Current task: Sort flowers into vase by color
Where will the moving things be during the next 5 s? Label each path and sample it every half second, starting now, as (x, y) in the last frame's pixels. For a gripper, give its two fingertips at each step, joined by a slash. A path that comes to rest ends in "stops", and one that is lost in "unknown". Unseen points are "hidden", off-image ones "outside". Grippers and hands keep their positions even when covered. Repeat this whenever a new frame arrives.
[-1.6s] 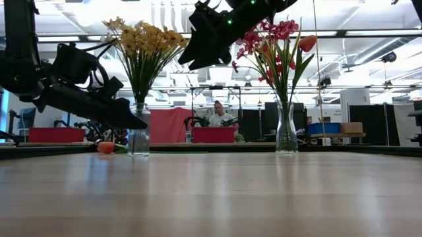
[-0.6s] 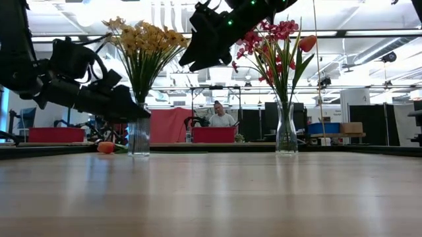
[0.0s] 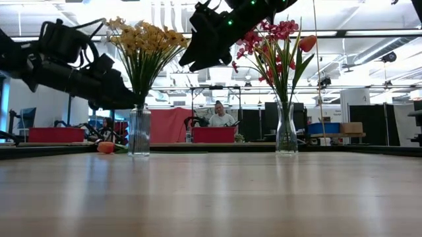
robot's left gripper: (135, 107)/(143, 103) (124, 106)/(131, 102) (122, 82)/(128, 76) (106, 70)/(118, 69) (96, 58)/(112, 58) (104, 41)/(118, 44) (94, 34)/(109, 40) (101, 30)/(114, 36) (120, 46)/(128, 51) (129, 83)/(133, 85) (127, 111)/(128, 111)
robot's right gripper: (180, 64)/(189, 70) (180, 64)/(189, 70) (180, 65)/(189, 70) (180, 64)/(189, 70) (185, 50)/(192, 56) (190, 31)/(195, 40) (195, 34)/(199, 44) (196, 36)/(200, 45) (197, 35)/(200, 44) stops

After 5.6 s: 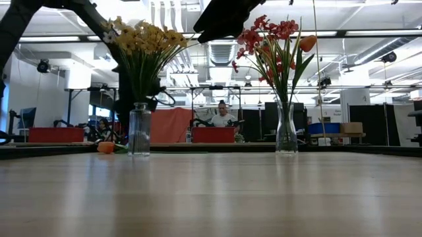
orange tulip with green stem: (142, 149) (142, 149) (142, 149) (142, 149) (140, 144) (139, 117) (145, 68) hidden hidden hidden hidden
robot's left gripper: (129, 138)/(129, 138) (135, 143)/(135, 143) (134, 150)/(133, 151) (131, 152)/(131, 153) (129, 145)/(129, 145) (127, 118)/(127, 118) (134, 68)/(134, 68) outside outside outside outside
robot's right gripper: (195, 31)/(199, 41) (195, 31)/(198, 41) (195, 31)/(198, 41) (194, 29)/(197, 40) (194, 29)/(197, 40) (194, 29)/(197, 40) (193, 28)/(196, 38) outside outside outside outside

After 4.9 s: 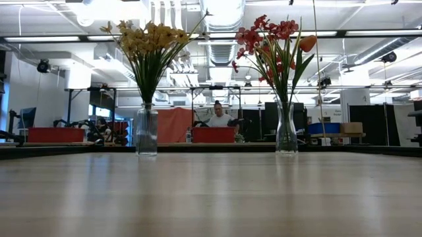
orange tulip with green stem: hidden hidden hidden hidden hidden (283, 2) (276, 2) (265, 4) (252, 5) (248, 9) (267, 15)
robot's left gripper: outside outside outside outside outside outside outside outside outside outside (254, 17)/(254, 17)

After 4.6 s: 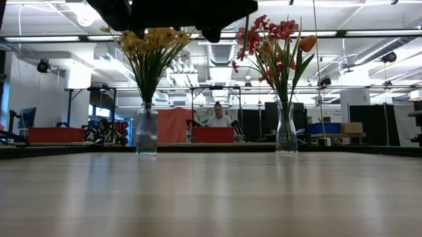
orange tulip with green stem: (248, 10) (272, 16) (296, 22) (299, 33) (296, 45) (294, 57) (292, 66) (292, 70) (292, 75) stops
robot's left gripper: (255, 4)/(255, 4) (254, 18)/(254, 18) (254, 25)/(254, 21) (250, 25)/(251, 18) (245, 30)/(245, 25) (244, 35)/(243, 30) (243, 35)/(243, 30) (243, 36)/(243, 31) (243, 35)/(242, 30) (230, 10)/(228, 3) outside
robot's right gripper: outside outside (273, 5)/(273, 5) (296, 30)/(296, 30) (290, 31)/(290, 31) (282, 42)/(282, 42) (279, 45)/(281, 45) (273, 42)/(283, 42) (269, 34)/(286, 34) (273, 19)/(288, 23) outside

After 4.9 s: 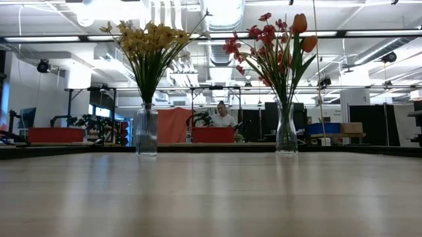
robot's left gripper: outside outside outside outside (97, 6)/(97, 6) (84, 19)/(84, 19) (96, 41)/(96, 41) (99, 51)/(99, 51) (100, 60)/(100, 60) (101, 66)/(101, 66) (102, 73)/(102, 73)
robot's right gripper: outside outside outside outside outside outside (366, 29)/(335, 45) (366, 48)/(335, 62) (384, 35)/(344, 53) (405, 28)/(354, 49) (403, 34)/(352, 54)

